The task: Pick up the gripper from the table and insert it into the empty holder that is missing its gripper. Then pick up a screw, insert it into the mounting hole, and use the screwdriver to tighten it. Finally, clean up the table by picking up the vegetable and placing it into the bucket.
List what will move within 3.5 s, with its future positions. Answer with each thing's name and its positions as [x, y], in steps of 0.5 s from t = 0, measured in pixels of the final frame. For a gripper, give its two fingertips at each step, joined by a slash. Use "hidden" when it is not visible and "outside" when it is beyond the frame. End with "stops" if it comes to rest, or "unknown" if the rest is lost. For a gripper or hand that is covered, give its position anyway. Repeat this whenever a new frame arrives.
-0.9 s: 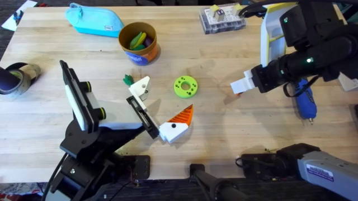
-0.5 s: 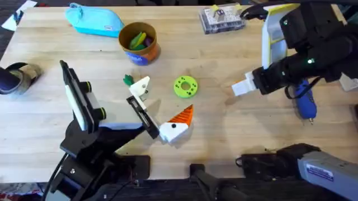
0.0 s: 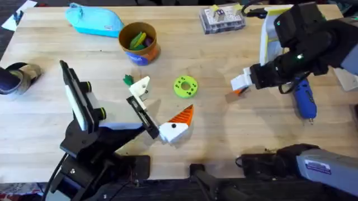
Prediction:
orange gripper finger: [238, 90] [226, 82] [213, 73] [180, 80] [162, 85] [156, 84] [152, 83] [149, 82]
robot's left gripper: [172, 82]/[193, 106] [172, 82]/[193, 106] [172, 82]/[193, 106] [172, 82]/[193, 106] [170, 81]/[192, 104] [167, 79]/[189, 100] [166, 79]/[189, 99] [164, 78]/[187, 97]
robot's right gripper: [236, 88]/[256, 84] [244, 86]/[244, 86] [228, 73]/[228, 73] [188, 77]/[188, 77] [168, 84]/[168, 84] [164, 80]/[164, 80] [159, 79]/[159, 79] [151, 82]/[151, 82]

